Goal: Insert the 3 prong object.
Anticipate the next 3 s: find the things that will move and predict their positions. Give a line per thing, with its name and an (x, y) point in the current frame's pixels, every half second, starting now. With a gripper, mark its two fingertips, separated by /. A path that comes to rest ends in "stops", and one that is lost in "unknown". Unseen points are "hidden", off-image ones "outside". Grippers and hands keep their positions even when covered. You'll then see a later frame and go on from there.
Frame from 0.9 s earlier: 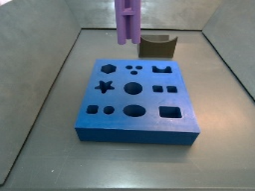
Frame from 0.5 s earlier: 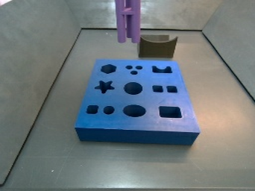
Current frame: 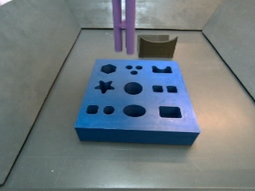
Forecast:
purple three-prong peg: (124, 22) (125, 28) (127, 32) (131, 34) (135, 35) (134, 45) (129, 52)
blue block with shaped holes: (136, 101) (136, 101) (136, 101) (136, 101) (136, 101) (136, 102) (131, 104)
robot gripper: outside outside (119, 20)/(137, 28) (124, 21)/(141, 30) (128, 23)/(144, 31) (128, 35)/(140, 44) (123, 45)/(134, 54)

